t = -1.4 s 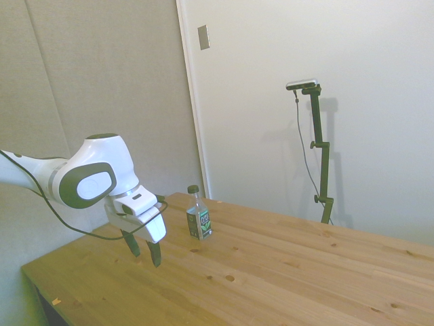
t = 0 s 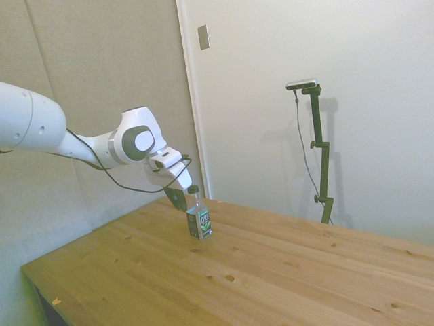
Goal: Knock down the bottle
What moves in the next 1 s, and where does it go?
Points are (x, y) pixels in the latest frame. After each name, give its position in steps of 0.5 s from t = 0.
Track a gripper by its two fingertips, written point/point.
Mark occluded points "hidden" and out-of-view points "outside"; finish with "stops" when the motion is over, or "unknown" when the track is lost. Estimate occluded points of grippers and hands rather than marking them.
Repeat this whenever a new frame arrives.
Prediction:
clear plastic bottle with green label: (199, 217) (199, 216) (219, 215)
gripper: (186, 208)/(181, 206) (193, 195)/(193, 195) (212, 192)/(212, 192)

